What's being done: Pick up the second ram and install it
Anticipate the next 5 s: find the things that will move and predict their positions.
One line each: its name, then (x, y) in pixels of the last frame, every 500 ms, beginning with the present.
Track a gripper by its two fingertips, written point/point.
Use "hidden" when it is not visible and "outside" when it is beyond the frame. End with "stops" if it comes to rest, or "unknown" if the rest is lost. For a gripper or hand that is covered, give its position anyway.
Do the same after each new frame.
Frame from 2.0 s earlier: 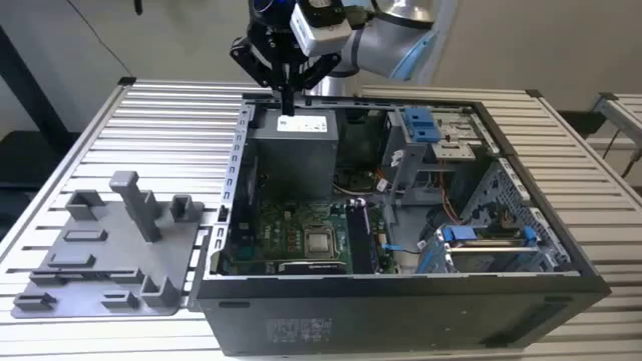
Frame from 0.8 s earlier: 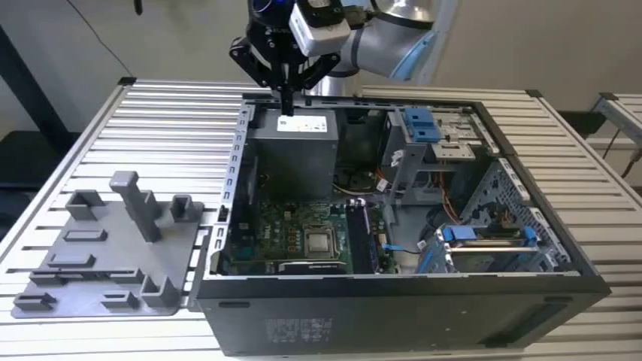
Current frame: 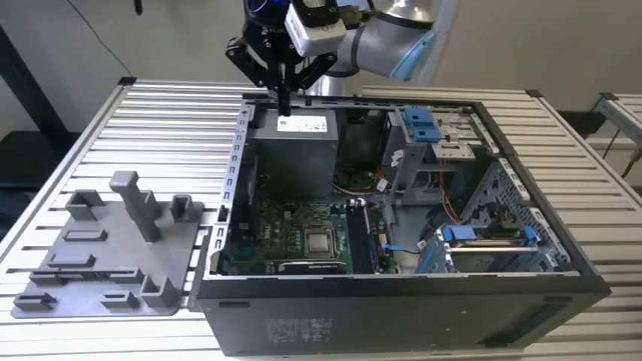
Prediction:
gripper: (286, 110)/(286, 110) (283, 110)/(283, 110) (281, 110)/(281, 110) (280, 110)/(279, 110) (277, 110)/(277, 110) (273, 110)/(273, 110) (269, 110)/(269, 110) (266, 110)/(265, 110) (262, 110)/(262, 110) (257, 110)/(257, 110) (252, 110)/(251, 110)

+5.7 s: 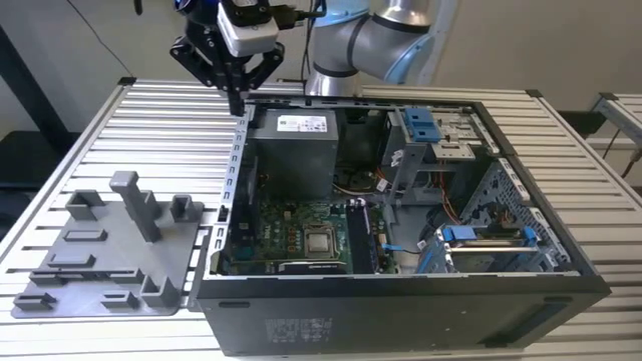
gripper: (240, 110)/(240, 110) (232, 110)/(232, 110) (224, 110)/(224, 110) (215, 110)/(214, 110) (207, 110)/(206, 110) (199, 111)/(199, 111) (191, 111)/(190, 111) (181, 111)/(180, 111) (173, 111)/(173, 111) (164, 111)/(164, 111) (154, 111)/(153, 111)

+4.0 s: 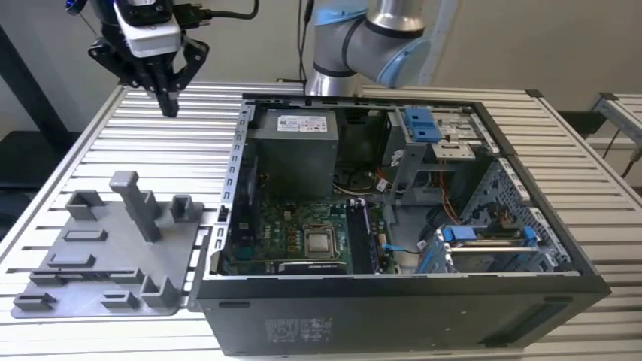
gripper: (173, 111)/(173, 111) (164, 111)/(164, 111) (154, 111)/(153, 111) (145, 112)/(144, 112) (137, 112)/(137, 112) (128, 112)/(128, 112) (117, 112)/(117, 112) (106, 112)/(106, 112) (95, 112)/(95, 112) (88, 112)/(88, 112) (79, 112)/(78, 112)

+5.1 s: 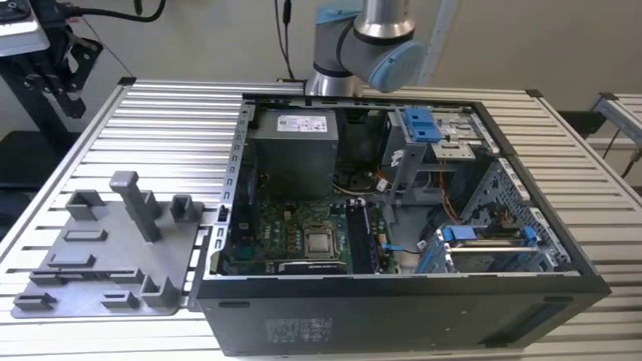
gripper: (77, 112)/(77, 112) (70, 112)/(70, 112) (70, 112)/(69, 112) (67, 115)/(67, 115) (63, 120)/(63, 120) (60, 125)/(59, 125) (55, 130)/(54, 130) (49, 136)/(48, 136) (43, 142)/(42, 142) (37, 148)/(36, 148) (31, 155)/(30, 155)

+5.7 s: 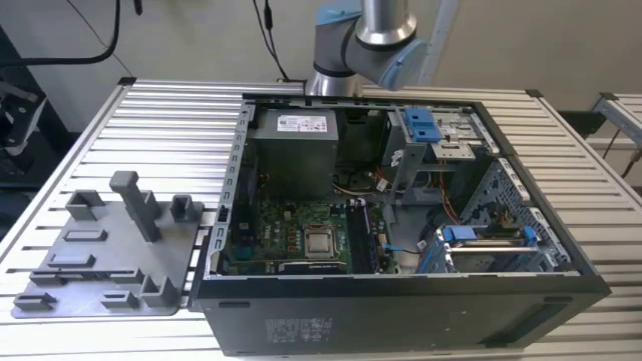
gripper: (21, 166)/(21, 166) (15, 172)/(15, 172) (12, 175)/(12, 175) stops

